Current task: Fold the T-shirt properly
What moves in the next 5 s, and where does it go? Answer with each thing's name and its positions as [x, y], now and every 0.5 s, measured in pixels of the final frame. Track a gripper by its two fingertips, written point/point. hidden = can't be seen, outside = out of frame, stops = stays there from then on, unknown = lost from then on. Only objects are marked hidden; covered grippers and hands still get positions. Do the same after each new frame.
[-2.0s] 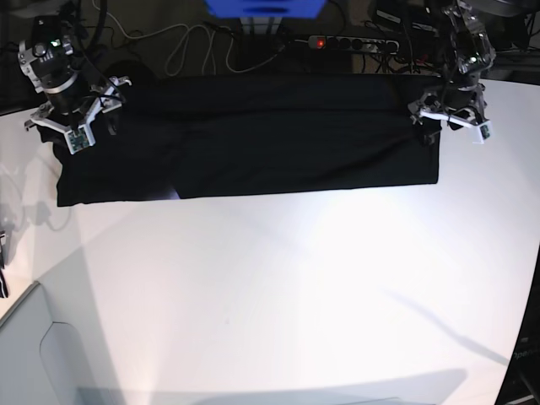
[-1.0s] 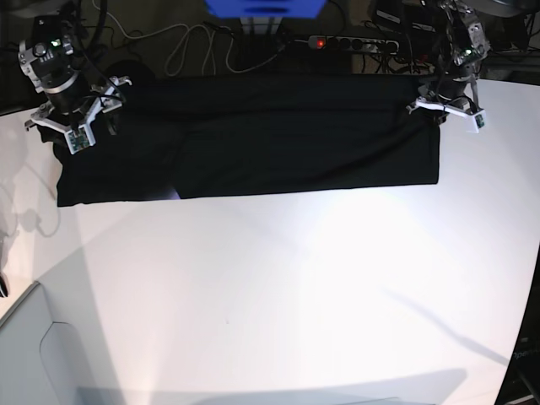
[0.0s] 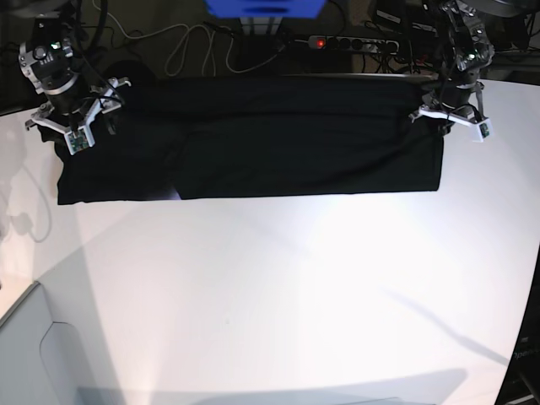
black T-shirt with sun print: [250, 139] [250, 139] [250, 139] [250, 139] [249, 139] [243, 139] [219, 139] [210, 139] [205, 139] [200, 139] [199, 139]
robot's left gripper: [449, 130]/[448, 131] [450, 131]/[448, 132] [457, 129]/[441, 139] [453, 126]/[440, 134] [451, 128]/[448, 129] [431, 147]/[428, 148] [326, 150]/[323, 150] [279, 150]/[276, 149] [254, 151]/[250, 151] [233, 153]/[230, 152] [241, 159]/[220, 151]

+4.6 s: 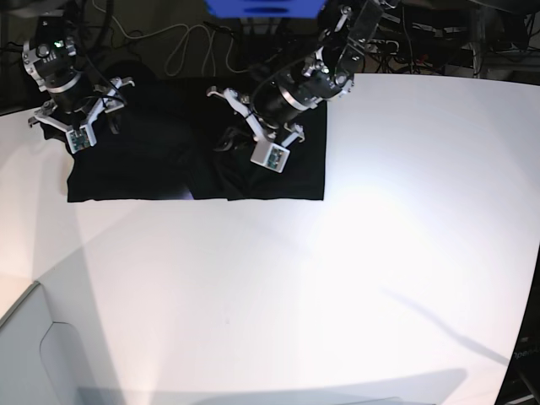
black T-shirt with sun print: [199, 139] [199, 139] [199, 139] [199, 139] [199, 139] [195, 139] [192, 138] [206, 140] [247, 143] [262, 143] [264, 139]
robot's left gripper: [233, 153]/[229, 152] [245, 160]/[215, 149] [311, 166]/[280, 159] [397, 166]/[367, 168] [404, 164]/[375, 167] [404, 160]/[374, 163] [430, 152]/[402, 158] [408, 144]/[380, 148] [374, 150]/[346, 152] [368, 154]/[341, 155] [371, 150]/[343, 151]
robot's right gripper: [105, 141]/[72, 149] [105, 141]/[72, 150] [104, 160]/[69, 168] [81, 151]/[40, 152] [85, 145]/[47, 147] [86, 147]/[61, 150] [82, 148]/[78, 149] [106, 163]/[102, 165] [209, 157]/[206, 160] [280, 149]/[278, 153] [295, 138]/[292, 142]

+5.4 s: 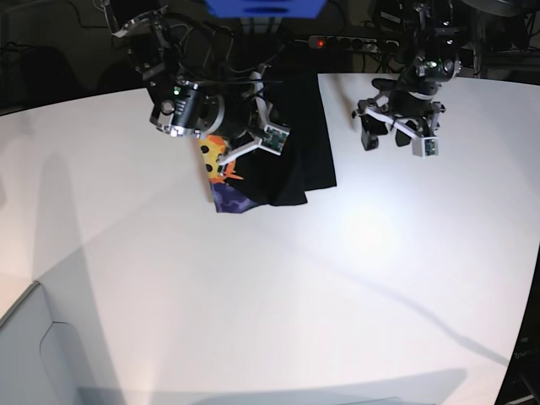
robot's left gripper: [407, 147]/[379, 151] [467, 138]/[440, 147] [492, 131]/[468, 144] [492, 131]/[467, 143] [491, 129]/[467, 142] [490, 128]/[466, 141] [483, 126]/[459, 139] [440, 137]/[421, 153] [353, 135]/[331, 146] [348, 121]/[328, 135] [322, 123]/[307, 129]
robot's right gripper: [284, 141]/[282, 145] [289, 141]/[283, 150] [289, 138]/[269, 172] [265, 139]/[241, 169] [252, 197]/[238, 209] [215, 211]/[214, 212] [210, 187]/[209, 188] [207, 146]/[205, 147] [192, 162]/[191, 163] [192, 155]/[190, 156] [189, 155]/[187, 155]

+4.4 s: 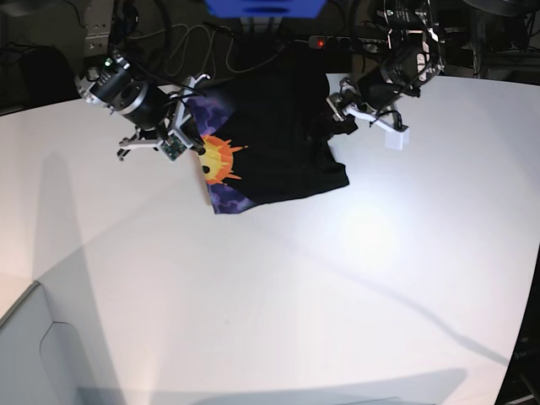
black T-shirt with sun print: [266, 140] [265, 145] [264, 150] [257, 157] [224, 169] [218, 168] [219, 165] [219, 161] [219, 160] [219, 160] [231, 163]
robot's left gripper: [347, 122]/[327, 136] [328, 124]/[304, 134] [315, 121]/[310, 123] [315, 170]/[309, 169] [264, 213]/[259, 208] [227, 212]/[227, 205] [227, 212]/[227, 206] [237, 247]/[233, 203] [255, 295]/[240, 248] [456, 268]/[414, 258] [517, 198]/[479, 202]
robot's right gripper: [192, 155]/[191, 156] [192, 155]/[190, 156] [186, 156]/[184, 157] [142, 171]/[141, 172] [93, 167]/[92, 167] [67, 150]/[66, 150] [72, 143]/[71, 143] [74, 146]/[73, 146] [90, 166]/[88, 166] [103, 159]/[102, 159] [152, 145]/[151, 145]

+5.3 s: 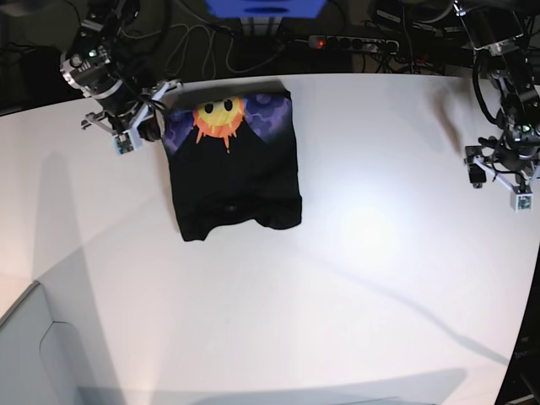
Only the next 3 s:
robot's left gripper: [524, 182]/[487, 188] [538, 145]/[502, 153] outside/[513, 116] outside/[516, 99] [530, 50]/[503, 61] [478, 26]/[478, 26] outside
robot's right gripper: [148, 143]/[146, 143] [211, 196]/[210, 197] [257, 217]/[256, 218] [256, 233]/[255, 234] [159, 157]/[158, 157] [127, 61]/[126, 61] [162, 24]/[161, 24]

